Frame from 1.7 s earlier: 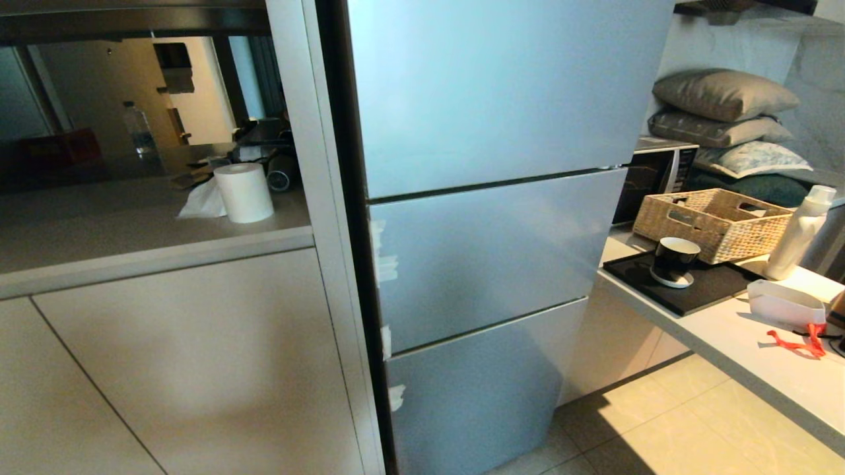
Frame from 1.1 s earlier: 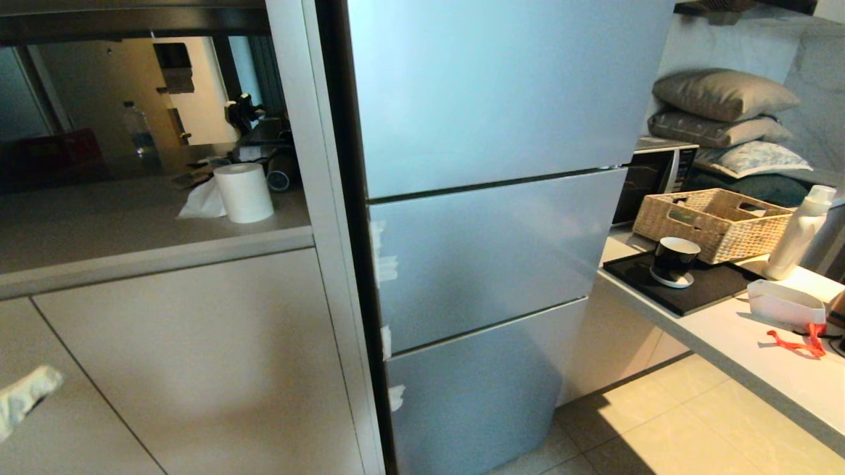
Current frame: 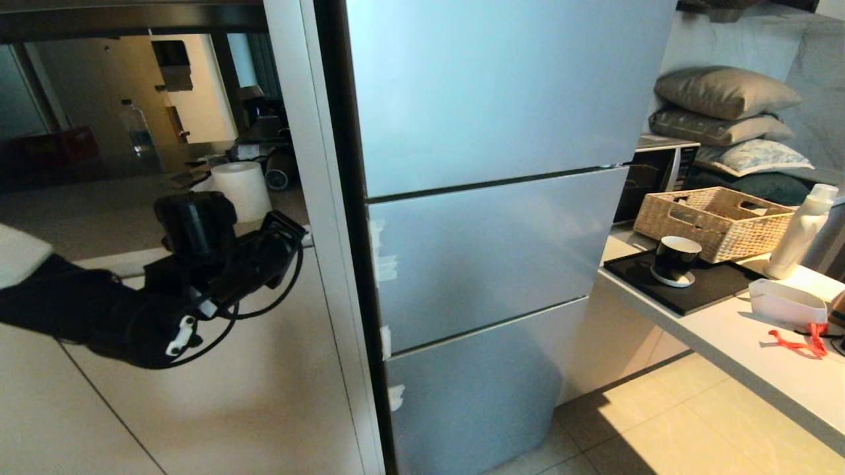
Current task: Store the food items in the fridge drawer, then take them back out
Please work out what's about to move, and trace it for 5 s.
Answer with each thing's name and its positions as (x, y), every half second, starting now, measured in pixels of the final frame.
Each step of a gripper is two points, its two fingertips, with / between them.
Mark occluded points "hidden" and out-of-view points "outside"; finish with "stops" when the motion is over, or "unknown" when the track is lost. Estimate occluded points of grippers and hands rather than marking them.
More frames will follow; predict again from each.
silver middle fridge door: (491, 257) (491, 257) (491, 257) (491, 257) (491, 257) (491, 257) (494, 261) (499, 267) (504, 273) (606, 303) (717, 334)
left gripper: (308, 240)/(302, 234) (325, 241)/(320, 234) (343, 241)/(337, 235) (361, 242)/(356, 237) (375, 244)/(371, 238) (378, 246)/(374, 240) (384, 254)/(380, 248) (395, 269)/(391, 262) (405, 284)/(401, 277) (369, 283)/(365, 275) (317, 269)/(312, 261)

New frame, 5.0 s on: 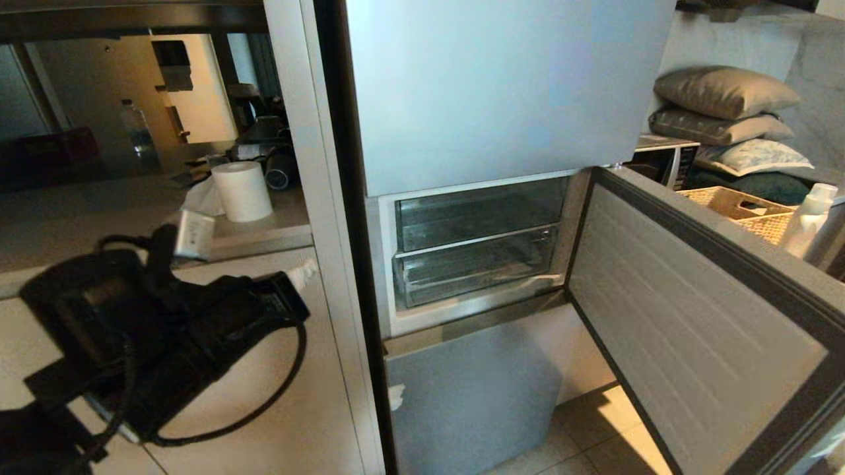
silver middle fridge door: (717, 334) (720, 328) (724, 322) (726, 319) (723, 325) (722, 328) (721, 328) (721, 329) (724, 323) (728, 313) (730, 306)

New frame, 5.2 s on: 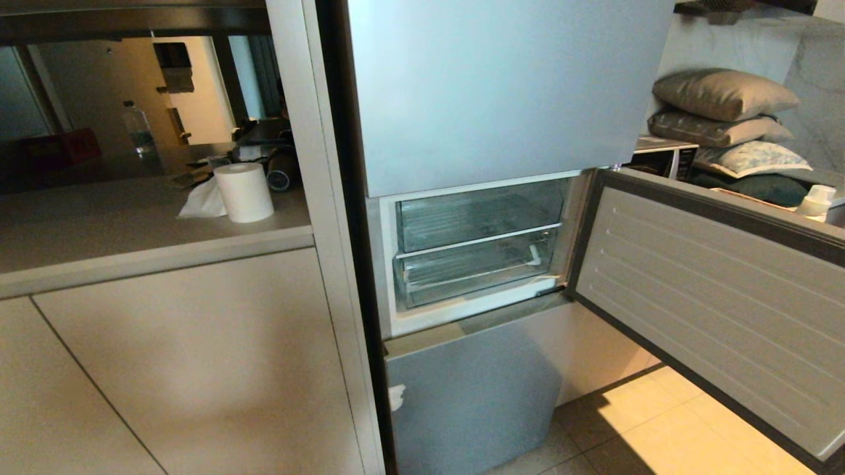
silver middle fridge door: (730, 305) (730, 305) (730, 305) (762, 304) (813, 335) (833, 376) hidden hidden hidden hidden hidden
clear plastic fridge drawer: (475, 268) (475, 268) (475, 268) (533, 273) (640, 294) (691, 308) (705, 299) (713, 284) (720, 267) (724, 247) (725, 244)

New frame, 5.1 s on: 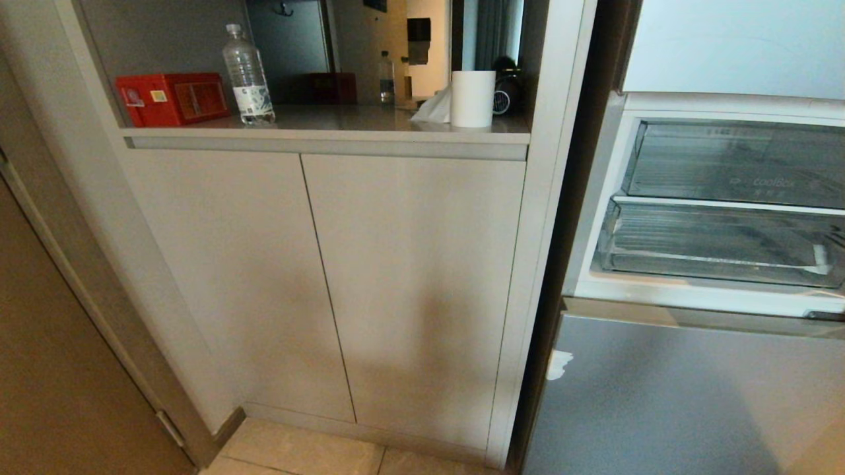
right gripper: outside (723, 296)/(749, 292) (635, 259)/(680, 256) (625, 249)/(669, 249) (614, 240)/(657, 242) (606, 232)/(647, 236) (604, 230)/(643, 234) (602, 227)/(639, 233) (622, 235)/(633, 236) (625, 237)/(631, 237) (619, 229)/(654, 233)

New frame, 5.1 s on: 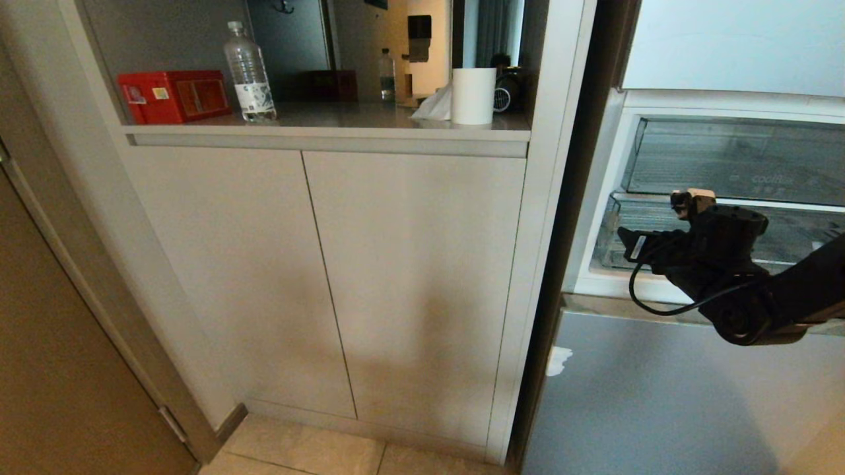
right gripper: (618, 228)/(657, 232) (609, 222)/(650, 226) (605, 221)/(643, 226) (607, 221)/(636, 225) (613, 224)/(619, 224) (623, 231)/(630, 231) (632, 237)/(640, 237) (634, 241)/(650, 242) (619, 235)/(655, 240) (606, 227)/(648, 232) (601, 222)/(640, 228)

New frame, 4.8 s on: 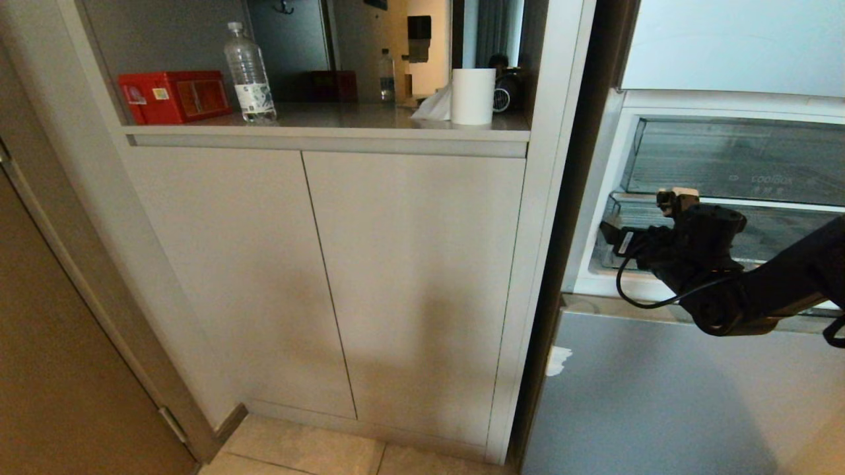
clear plastic fridge drawer: (723, 241) (723, 241) (723, 241) (723, 241) (723, 241) (723, 241) (726, 245) (729, 250) (731, 253) stops
right gripper: (601, 223)/(640, 228) (603, 222)/(640, 227) (604, 221)/(640, 226) (606, 222)/(633, 226) (608, 224)/(625, 226) (610, 226)/(617, 226) (617, 232)/(624, 233) (624, 240)/(633, 241) (630, 252)/(662, 255) (637, 264)/(691, 270) (667, 238)/(702, 238)

